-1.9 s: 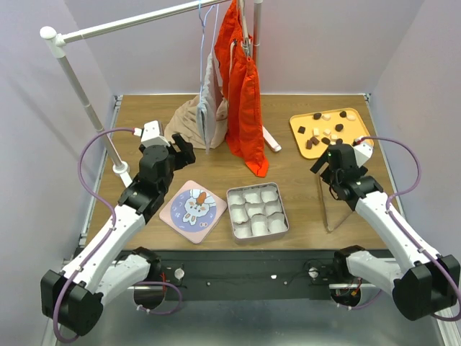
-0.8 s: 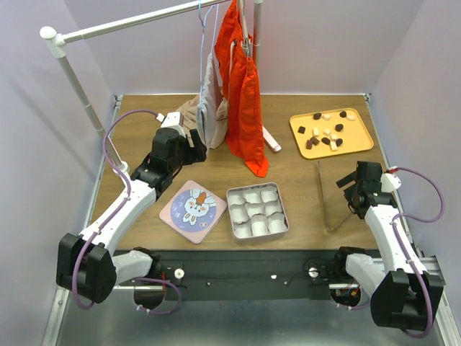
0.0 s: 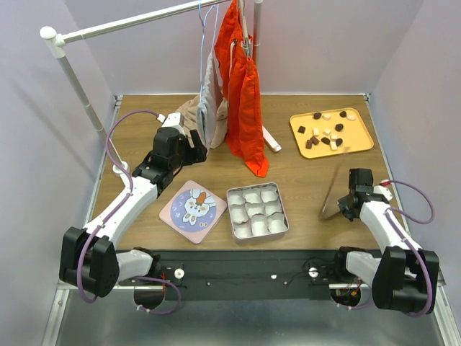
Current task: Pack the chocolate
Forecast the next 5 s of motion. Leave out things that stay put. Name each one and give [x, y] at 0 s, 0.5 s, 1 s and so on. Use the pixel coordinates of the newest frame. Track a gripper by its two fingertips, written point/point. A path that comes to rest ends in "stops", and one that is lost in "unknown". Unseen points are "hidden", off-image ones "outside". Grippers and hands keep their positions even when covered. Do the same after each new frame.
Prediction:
metal tongs: [339, 189] [331, 176] [321, 177] [311, 183] [310, 182] [310, 182] [324, 172] [324, 174] [324, 175] [323, 172] [323, 168]
robot's right gripper: [344, 210]/[344, 210] [346, 199]/[346, 199] [326, 184]/[344, 195] [314, 177]/[333, 188] [316, 184]/[334, 196] [328, 190]/[328, 190] [336, 185]/[336, 185] [329, 179]/[343, 197] [316, 180]/[333, 194] [312, 183]/[332, 194] [311, 182]/[332, 191]

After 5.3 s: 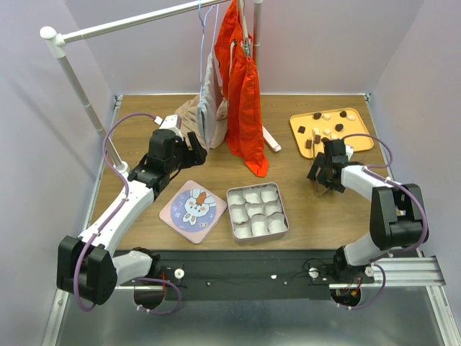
metal tongs: [323, 164] [329, 165] [329, 166] [325, 169] [321, 175] [328, 164] [327, 153] [318, 148] [313, 148] [315, 146] [310, 155]
brown rectangular chocolate: [309, 144] [308, 143] [308, 143] [308, 143] [308, 143] [308, 143] [308, 143] [308, 143] [308, 143] [310, 138] [296, 143]
brown square chocolate: [318, 139] [338, 142] hidden hidden hidden hidden hidden hidden hidden hidden hidden
robot's left gripper: [188, 154]/[206, 152] [188, 154]/[206, 152] [188, 154]/[206, 151] [188, 143]/[207, 142] [190, 141]/[208, 141] [190, 141]/[209, 141] [190, 141]/[209, 142] [190, 143]/[209, 143] stops
robot's right gripper: [314, 178]/[332, 187] [320, 182]/[327, 185] [318, 180]/[325, 183] [316, 175]/[325, 179] [316, 182]/[326, 187] [325, 175]/[333, 178] [323, 157]/[331, 160] [317, 151]/[325, 154] [309, 154]/[318, 156] [313, 153]/[318, 154] [313, 161]/[319, 162]

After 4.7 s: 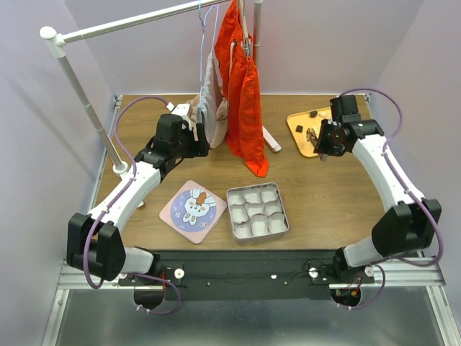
metal tongs: [317, 144] [305, 163] [295, 186] [278, 191] [269, 197] [264, 200] [261, 200] [265, 194] [282, 175] [293, 167] [294, 167]
brown rectangular chocolate: [311, 134] [286, 149] [270, 174] [253, 182] [243, 190] [239, 194] [235, 197] stops
robot's left gripper: [190, 146]/[209, 146] [185, 142]/[204, 141] [179, 137]/[197, 136] [177, 137]/[196, 135] [176, 137]/[194, 135] [175, 145]/[194, 143] [178, 157]/[196, 156] [184, 161]/[201, 160] [210, 195]/[221, 193] [226, 201]/[232, 200] [230, 202]/[234, 202]
robot's right gripper: [316, 152]/[321, 153] [310, 172]/[315, 173] [302, 195]/[307, 196] [281, 202]/[286, 202] [276, 203]/[280, 202] [273, 206]/[277, 206] [267, 207]/[276, 206] [270, 201]/[276, 200] [290, 184]/[295, 184] [298, 177]/[303, 177] [297, 178]/[302, 178]

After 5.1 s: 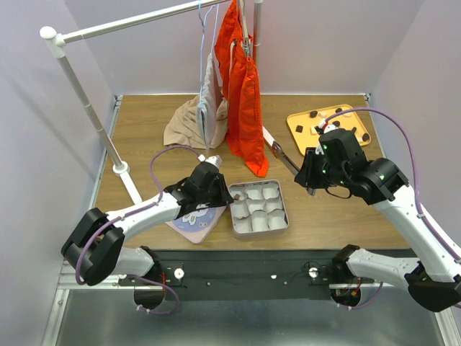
metal tongs: [294, 167] [294, 168] [296, 171] [311, 166] [313, 152] [308, 144] [307, 141] [304, 139] [303, 139] [302, 139] [303, 136]
square tin with paper cups: [259, 208] [260, 205] [259, 203] [259, 203] [259, 203] [259, 203] [256, 204] [258, 201] [262, 195] stops
brown rectangular chocolate: [237, 197] [240, 193] [241, 190] [241, 190] [241, 190] [241, 190] [241, 189] [243, 186] [245, 182] stops
robot's left gripper: [230, 200]/[233, 200] [233, 195]/[233, 195] [232, 188]/[232, 188] [226, 182]/[226, 182] [225, 183]/[230, 183] [228, 191]/[235, 192] [232, 193]/[232, 193] [234, 191]/[234, 191] [236, 186]/[237, 186] [231, 183]/[240, 182] [222, 162]/[232, 160]
robot's right gripper: [297, 178]/[302, 178] [297, 179]/[302, 179] [299, 181]/[304, 181] [309, 177]/[315, 178] [314, 160]/[320, 161] [306, 150]/[313, 152] [306, 149]/[313, 151] [303, 145]/[311, 147] [302, 146]/[310, 148] [299, 145]/[308, 146] [302, 143]/[307, 144]

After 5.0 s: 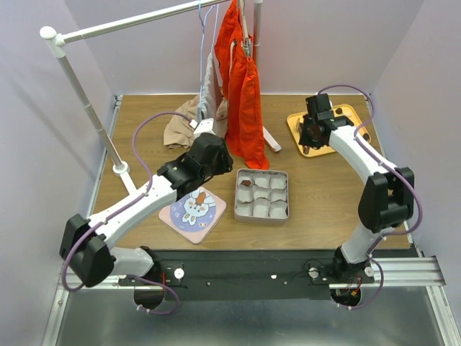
metal tongs: [303, 136] [310, 141] [302, 176] [290, 184] [287, 185] [284, 185] [298, 168] [315, 147] [317, 141] stops
dark square chocolate: [300, 124] [301, 121] [283, 159] [271, 170] [268, 174] [263, 179] stops
robot's left gripper: [222, 162]/[232, 160] [210, 153]/[220, 151] [198, 146]/[208, 144] [197, 147]/[208, 144] [197, 146]/[207, 144] [196, 147]/[206, 145] [195, 149]/[205, 146] [191, 147]/[201, 145] [187, 147]/[197, 144] stops
robot's right gripper: [302, 143]/[307, 144] [312, 152]/[317, 153] [307, 186]/[312, 187] [292, 196]/[297, 196] [292, 194]/[297, 194] [288, 193]/[296, 193] [299, 174]/[306, 174] [319, 151]/[327, 153] [315, 149]/[324, 150] [315, 148]/[324, 150] [315, 144]/[321, 145]

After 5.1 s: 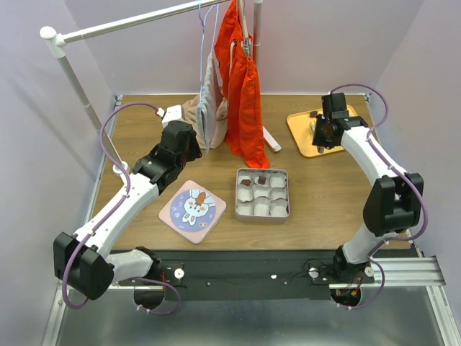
metal tongs: [317, 137] [316, 148] [309, 166] [303, 184] [306, 177] [320, 144] [328, 134] [334, 131] stops
white rectangular chocolate: [313, 127] [303, 130] [294, 152] [284, 174] [279, 182] stops
robot's right gripper: [316, 143]/[321, 144] [319, 157]/[324, 158] [310, 188]/[315, 189] [307, 191]/[313, 192] [309, 189]/[313, 189] [322, 148]/[328, 149] [332, 138]/[338, 140] [333, 135]/[341, 139] [333, 136]/[342, 140] [334, 137]/[340, 139] [338, 131]/[344, 134]

